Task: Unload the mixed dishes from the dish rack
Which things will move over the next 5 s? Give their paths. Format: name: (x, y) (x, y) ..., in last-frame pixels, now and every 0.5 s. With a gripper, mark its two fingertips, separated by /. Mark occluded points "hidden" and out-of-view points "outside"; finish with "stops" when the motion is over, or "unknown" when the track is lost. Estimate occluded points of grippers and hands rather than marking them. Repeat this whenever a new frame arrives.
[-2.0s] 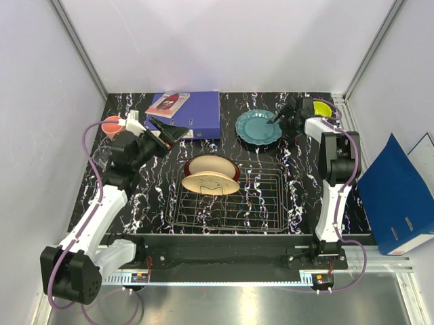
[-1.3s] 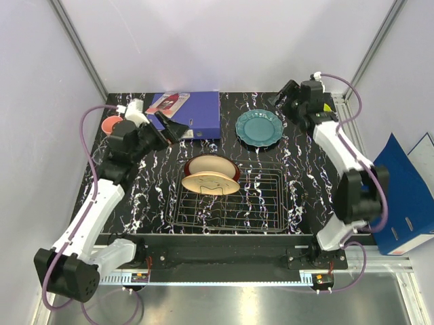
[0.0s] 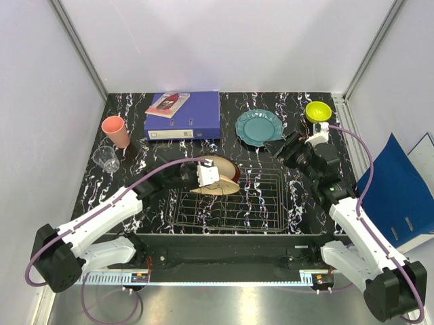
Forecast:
cream plate with floral pattern: (211, 183) (210, 185) (215, 168) (207, 116) (228, 117) (243, 124) (245, 127) (259, 106) (264, 104) (258, 118) (256, 121)
robot's left gripper: (210, 173)/(211, 179) (209, 174)/(209, 176) (207, 157)/(208, 159) (190, 95)/(192, 96) (211, 114)/(212, 113) (225, 118)/(226, 117) (200, 99)/(212, 91) (174, 113)/(186, 105) (179, 119)/(191, 110) (183, 124)/(195, 116) (184, 126)/(196, 117)
robot's right gripper: (265, 142)/(277, 149) (265, 143)/(276, 150) (264, 144)/(276, 150) (268, 139)/(279, 145) (261, 130)/(269, 134) (254, 122)/(257, 125) (259, 127)/(260, 128) (285, 92)/(287, 94) (274, 115)/(275, 116) (268, 123)/(269, 124) (265, 122)/(267, 125)

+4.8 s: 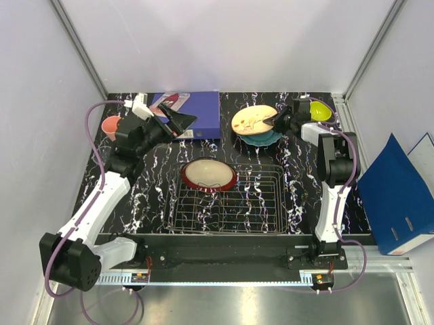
red-rimmed plate: (209, 175) (209, 175) (209, 175) (209, 175) (209, 175) (209, 175) (210, 174) (212, 166) (207, 128) (211, 103) (227, 119)
wire dish rack: (227, 198) (227, 198) (227, 198) (227, 198) (227, 198) (227, 198) (231, 195) (235, 190) stops
robot's left gripper: (183, 125)/(196, 117) (184, 126)/(196, 117) (183, 128)/(196, 120) (178, 129)/(194, 122) (200, 146)/(212, 171) (207, 154)/(212, 172) (211, 161)/(211, 163) (208, 157)/(209, 161) (198, 117)/(200, 120) (196, 108)/(198, 106) (206, 109)/(207, 108)
robot's right gripper: (265, 123)/(266, 124) (265, 122)/(270, 129) (269, 122)/(280, 131) (288, 100)/(302, 110) (261, 125)/(274, 129) (261, 132)/(273, 136) (260, 136)/(272, 140) (260, 136)/(272, 140) (261, 135)/(273, 139) (259, 126)/(267, 130) (253, 124)/(261, 129)

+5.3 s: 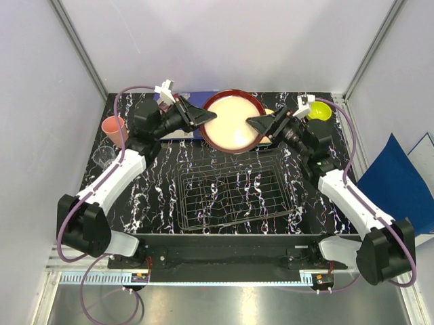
red-rimmed plate: (233, 121) (232, 127) (262, 104) (263, 111) (259, 116) (258, 120) (259, 124) (261, 122) (260, 120) (259, 120) (254, 123)
robot's left gripper: (214, 115)/(215, 114) (210, 116)/(218, 108) (172, 116)/(183, 106) (175, 135)/(186, 125) (177, 140)/(189, 130) (179, 142)/(191, 132) (181, 144)/(192, 134) (181, 146)/(193, 135) stops
robot's right gripper: (248, 120)/(255, 124) (247, 121)/(249, 122) (280, 102)/(282, 104) (273, 113)/(275, 116) (270, 116)/(271, 119) (269, 120)/(271, 122) (267, 118)/(274, 128) (267, 115)/(279, 125) (275, 121)/(280, 124) (277, 120)/(279, 122) (272, 126)/(274, 127)

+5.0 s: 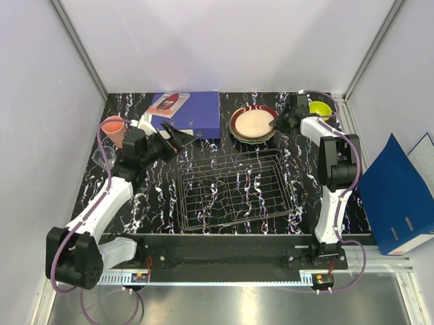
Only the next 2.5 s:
cream plate with floral pattern: (253, 125) (253, 125) (262, 129) (265, 130) stops
red-rimmed plate: (254, 123) (253, 124) (263, 127) (265, 128) stops
teal plate: (253, 126) (253, 127) (262, 130) stops
robot's right gripper: (272, 126)/(274, 127) (264, 125)/(275, 131) (273, 129)/(286, 136) (276, 131)/(290, 137) (280, 133)/(294, 139) (274, 104)/(291, 111)

